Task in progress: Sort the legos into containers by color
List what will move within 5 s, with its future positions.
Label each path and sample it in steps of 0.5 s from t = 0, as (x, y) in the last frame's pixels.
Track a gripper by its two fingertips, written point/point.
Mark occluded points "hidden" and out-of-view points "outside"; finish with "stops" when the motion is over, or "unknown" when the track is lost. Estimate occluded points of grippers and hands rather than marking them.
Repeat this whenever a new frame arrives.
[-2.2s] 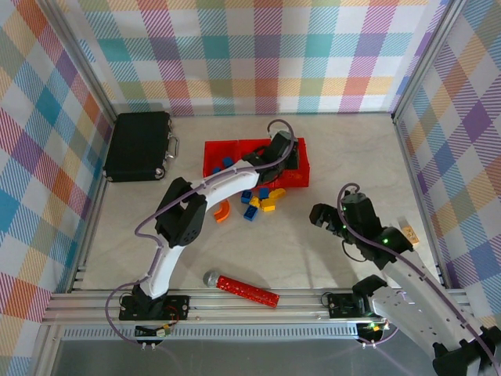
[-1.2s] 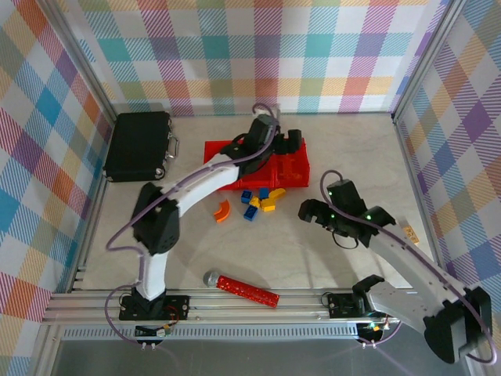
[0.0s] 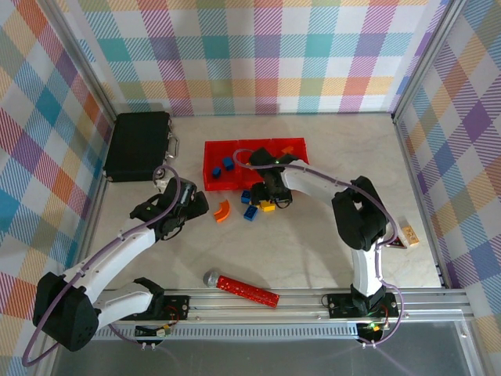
yellow square lego: (268, 205) (268, 205) (270, 205) hidden (255, 168) (258, 173) stops
robot's left gripper: (171, 212)/(198, 201) (175, 213)/(202, 202) (177, 213)/(203, 203) (178, 210)/(205, 201) (171, 212)/(198, 202) (170, 216)/(197, 206) (208, 209)/(236, 211) (239, 215)/(263, 225) (243, 213)/(261, 220) (241, 214)/(249, 216) (241, 197)/(248, 197)
robot's right gripper: (259, 202)/(280, 200) (262, 207)/(280, 204) (265, 205)/(276, 203) (252, 166)/(263, 164) (248, 165)/(258, 162) (245, 162)/(264, 157) (274, 171)/(298, 170) (289, 183)/(319, 184) (294, 180)/(323, 182) (295, 180)/(325, 183) (297, 182)/(326, 187)

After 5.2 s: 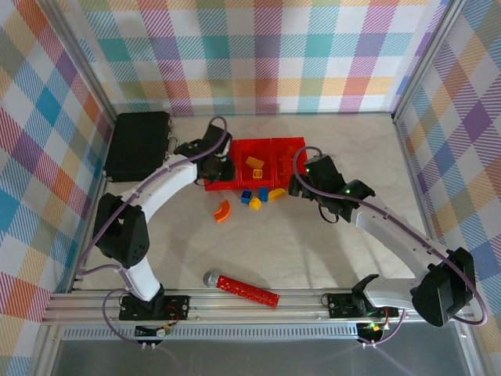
orange curved lego: (222, 211) (222, 211) (222, 211) (222, 211) (222, 211) (222, 211) (221, 210) (221, 208) (221, 207) (244, 191) (271, 168)
robot's left gripper: (224, 175)/(231, 175) (215, 157)/(223, 156) (211, 153)/(230, 149) (203, 151)/(230, 149) (205, 197)/(230, 200) (208, 207)/(224, 210) (212, 206)/(222, 208) (219, 204)/(222, 205) (221, 203)/(221, 203) (242, 185)/(242, 185) (275, 153)/(275, 153)
robot's right gripper: (297, 183)/(326, 187) (297, 185)/(326, 189) (300, 187)/(329, 191) (301, 185)/(331, 188) (302, 182)/(331, 184) (300, 183)/(330, 186) (302, 183)/(331, 186) (301, 184)/(331, 187) (301, 184)/(331, 187) (304, 183)/(334, 186) (314, 194)/(344, 200)

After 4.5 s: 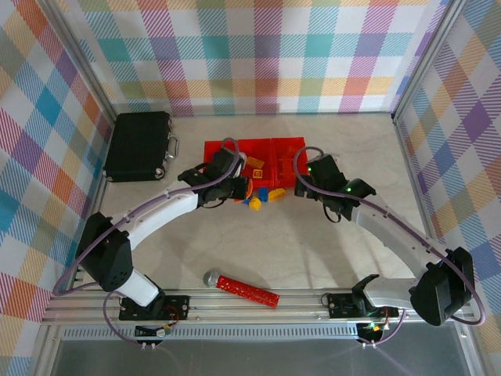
orange curved lego: (244, 191) (271, 168) (287, 156) (290, 162) stops
robot's left gripper: (242, 186)/(242, 186) (274, 153)/(274, 153) (286, 149)/(286, 149) (286, 144)/(299, 142) (279, 138)/(302, 138) (236, 159)/(262, 163) (229, 188)/(251, 193) (231, 191)/(250, 194) (237, 192)/(254, 193) (240, 192)/(251, 192) (241, 192)/(251, 191)
robot's right gripper: (304, 183)/(333, 186) (314, 194)/(344, 199) (324, 202)/(355, 208) (330, 206)/(361, 213) (330, 208)/(360, 214) (306, 202)/(335, 207) (299, 199)/(327, 203) (304, 197)/(333, 202) stops

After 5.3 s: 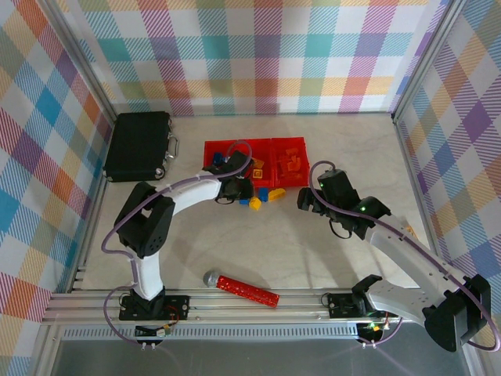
blue square lego: (244, 198) hidden hidden (225, 174) (222, 176) hidden hidden hidden hidden hidden hidden
robot's left gripper: (240, 192)/(248, 192) (228, 168)/(236, 168) (212, 154)/(220, 153) (217, 161)/(229, 158) (210, 168)/(230, 164) (220, 185)/(241, 188) (235, 201)/(255, 208) (239, 205)/(257, 211) (245, 201)/(261, 207) (246, 201)/(257, 205) (254, 202)/(261, 204)

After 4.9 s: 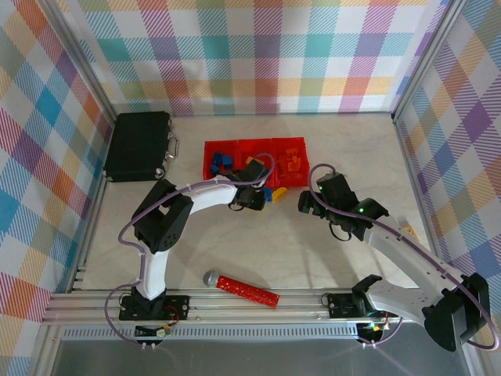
robot's left gripper: (254, 201)/(260, 203) (252, 190)/(259, 192) (257, 157)/(264, 158) (249, 147)/(262, 148) (246, 144)/(266, 146) (237, 170)/(258, 174) (273, 187)/(289, 195) (276, 190)/(289, 198) (275, 189)/(285, 196) stops
robot's right gripper: (306, 200)/(334, 206) (306, 200)/(334, 206) (305, 199)/(333, 205) (306, 200)/(334, 206) (303, 199)/(331, 205) (297, 199)/(324, 205) (311, 188)/(339, 197) (315, 195)/(343, 203) (313, 197)/(342, 205) stops

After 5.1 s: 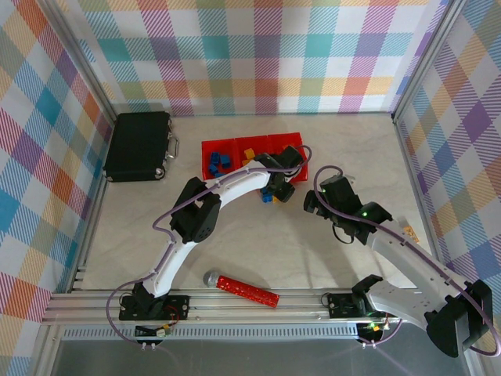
yellow curved lego: (279, 194) (279, 195) (279, 196) (279, 199) hidden (254, 157) (254, 160) hidden (254, 158) stops
robot's left gripper: (274, 187)/(284, 195) (274, 188)/(282, 194) (275, 192)/(281, 197) (275, 193)/(279, 196) (249, 145)/(254, 145) (247, 152)/(251, 152) (243, 152)/(260, 153) (248, 178)/(270, 181) (247, 196)/(271, 197) (254, 199)/(275, 198) (258, 198)/(272, 198)

